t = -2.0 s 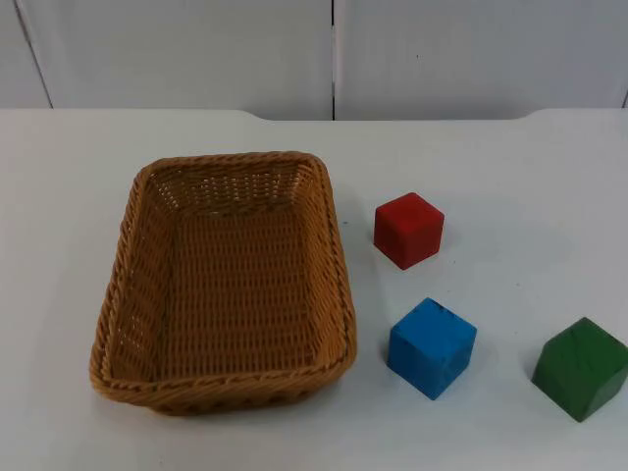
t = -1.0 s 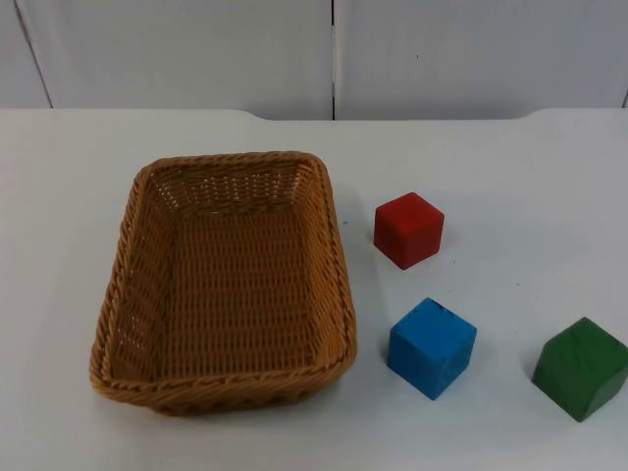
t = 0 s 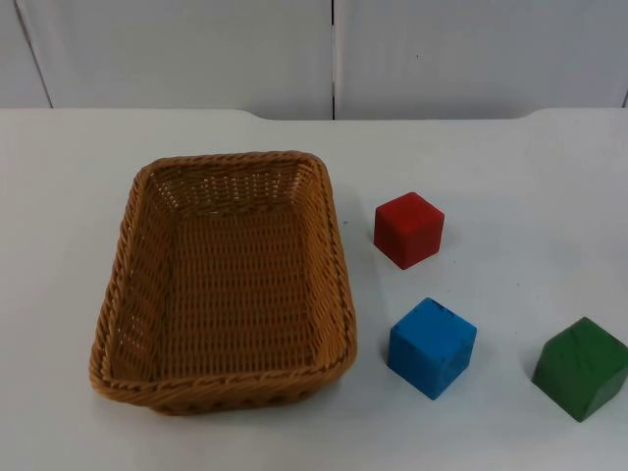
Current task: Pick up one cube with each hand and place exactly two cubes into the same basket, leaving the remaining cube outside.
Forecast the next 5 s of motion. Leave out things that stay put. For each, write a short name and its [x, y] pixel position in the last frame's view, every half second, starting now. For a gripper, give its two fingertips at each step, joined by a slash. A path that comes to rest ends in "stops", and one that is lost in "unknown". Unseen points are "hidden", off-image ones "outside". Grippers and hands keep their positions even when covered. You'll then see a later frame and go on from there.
robot's left gripper: outside outside outside [49, 58]/[146, 61] [197, 148]/[298, 193] [328, 215]/[431, 285] [421, 280]/[519, 360] [441, 307]/[529, 387] [420, 295]/[501, 364] [416, 330]/[493, 399] [420, 339]/[495, 408]
robot's right gripper: outside outside outside [558, 99]/outside [449, 100]/[520, 89] [434, 155]/[497, 131] [424, 198]/[482, 172] [417, 194]/[475, 167] [414, 204]/[471, 177] [406, 230]/[462, 203] [403, 241]/[458, 214]

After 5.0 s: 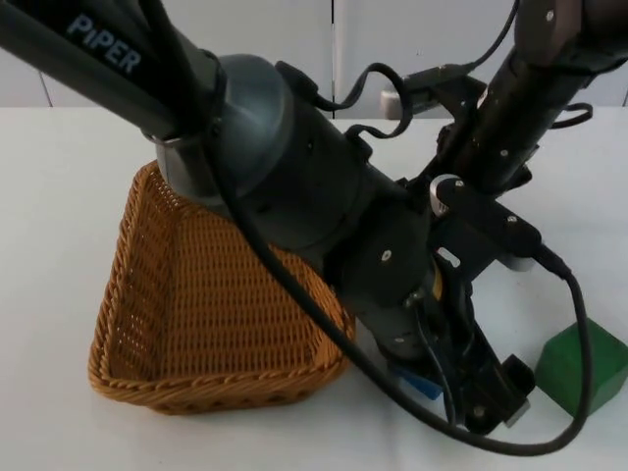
red cube: hidden hidden hidden [434, 122] [446, 26] [452, 52] [436, 55] hidden hidden [260, 211] [250, 225]
blue cube: [432, 348] [432, 348] [433, 356] [429, 373] [446, 274] [425, 257] [407, 248] [329, 286] [287, 299] [256, 307] [251, 328]
robot's left gripper: [420, 339]/[495, 408] [425, 334]/[500, 403] [437, 345]/[486, 389] [426, 351]/[468, 389] [433, 242]/[487, 278] [415, 224]/[468, 261] [404, 215]/[452, 256] [330, 255]/[376, 296] [232, 253]/[278, 281] [232, 252]/[276, 280] [238, 314]/[277, 345]
robot's right gripper: [403, 241]/[458, 214] [402, 235]/[449, 212] [408, 227]/[438, 213] [427, 123]/[459, 108] [445, 32]/[481, 17] [448, 48]/[484, 33] [424, 53]/[460, 38] [358, 65]/[393, 46] [260, 116]/[294, 95] [245, 193]/[277, 173] [239, 217]/[271, 199]

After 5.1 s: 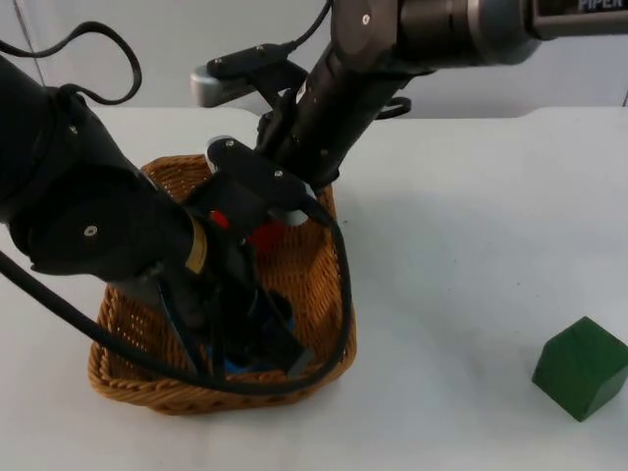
red cube: [247, 229] [247, 232] [247, 243] stops
robot's left gripper: [241, 315]/[279, 345] [243, 313]/[282, 343] [233, 284]/[293, 331] [176, 127]/[254, 173] [118, 72]/[207, 119] [83, 69]/[180, 106] outside/[104, 24] outside outside outside outside
robot's right gripper: [239, 222]/[270, 204] [237, 224]/[270, 206] [228, 160]/[274, 140] outside outside outside outside [351, 11]/outside [455, 31]/[514, 6] [574, 45]/outside outside

